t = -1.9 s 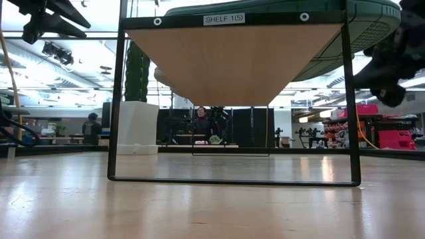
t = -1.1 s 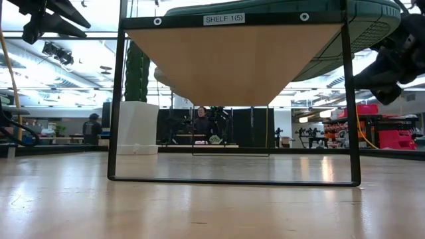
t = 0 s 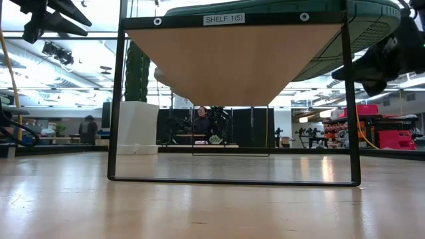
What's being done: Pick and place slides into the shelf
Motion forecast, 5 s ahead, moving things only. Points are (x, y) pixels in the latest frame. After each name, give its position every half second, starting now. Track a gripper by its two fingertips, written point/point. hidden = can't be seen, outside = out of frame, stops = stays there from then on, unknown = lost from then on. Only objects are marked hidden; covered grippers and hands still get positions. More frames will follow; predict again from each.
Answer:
robot's left gripper: (88, 32)/(91, 23) (88, 31)/(91, 23) (88, 31)/(91, 23) (88, 32)/(92, 23) (96, 10)/(98, 2) outside outside outside outside outside outside
robot's right gripper: (326, 69)/(325, 69) (320, 57)/(320, 57) (321, 68)/(321, 68) (321, 70)/(320, 70) (321, 65)/(320, 66) stops

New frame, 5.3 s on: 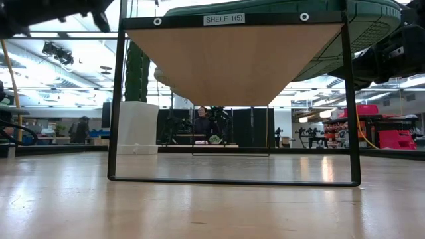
robot's left gripper: outside (115, 4)/(115, 4) (112, 15)/(112, 14) (115, 46)/(114, 46) (109, 71)/(109, 71) (109, 72)/(108, 71) (108, 78)/(107, 77) stops

